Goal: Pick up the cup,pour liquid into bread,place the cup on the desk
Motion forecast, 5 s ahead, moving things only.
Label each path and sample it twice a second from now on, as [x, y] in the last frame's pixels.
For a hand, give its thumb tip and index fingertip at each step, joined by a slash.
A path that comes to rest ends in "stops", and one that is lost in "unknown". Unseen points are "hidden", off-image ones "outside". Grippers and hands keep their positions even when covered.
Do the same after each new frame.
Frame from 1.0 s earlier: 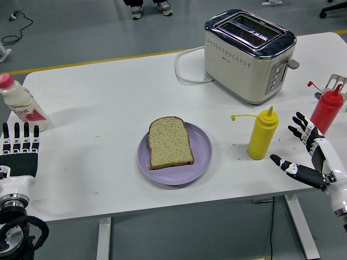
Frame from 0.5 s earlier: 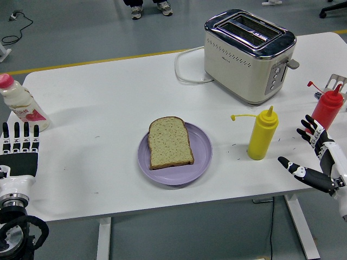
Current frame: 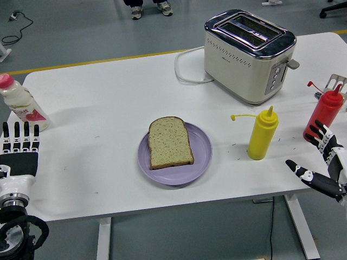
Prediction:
right hand: [287, 161]/[317, 121] [296, 160]/[328, 122] [307, 155]/[340, 122] [315, 150]/[345, 122] outside outside outside outside outside outside outside

